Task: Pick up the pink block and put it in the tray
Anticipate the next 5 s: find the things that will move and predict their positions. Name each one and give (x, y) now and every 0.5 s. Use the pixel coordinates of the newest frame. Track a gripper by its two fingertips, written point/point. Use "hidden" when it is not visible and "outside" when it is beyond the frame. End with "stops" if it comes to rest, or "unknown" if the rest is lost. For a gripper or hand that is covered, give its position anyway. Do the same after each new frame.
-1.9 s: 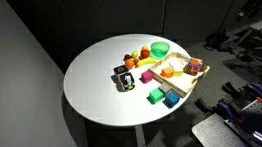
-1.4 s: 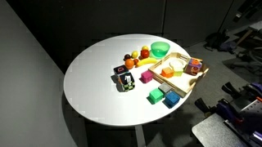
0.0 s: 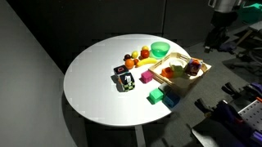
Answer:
gripper: (214, 45)/(207, 52) (206, 50)/(197, 58) (194, 53)/(184, 60) (188, 53)/(178, 59) (188, 53)/(178, 60) (184, 61)/(175, 68) (175, 65)/(165, 72) (164, 69)/(156, 76) (157, 69)/(148, 76) (153, 69)/(144, 77) (151, 71)/(142, 79)

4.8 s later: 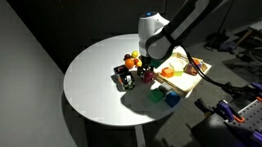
pink block: (147, 76) (146, 77) (146, 77) (147, 76) (149, 73) (151, 68) (155, 64) (161, 59) (168, 54) (173, 57) (177, 61)
gripper: (151, 71)/(143, 78) (150, 72)/(142, 79) (148, 76)/(143, 80) (149, 75)/(144, 79) (151, 70)/(146, 74) (152, 67)/(147, 70) (157, 63)/(151, 66) (164, 58)/(159, 61) (171, 54)/(165, 56) (178, 51)/(172, 53) (184, 49)/(174, 52)

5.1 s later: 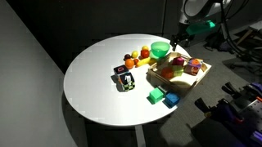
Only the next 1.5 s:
gripper: (185, 48)/(174, 51) (185, 43)/(174, 47) (190, 41)/(178, 46) (197, 38)/(185, 43)

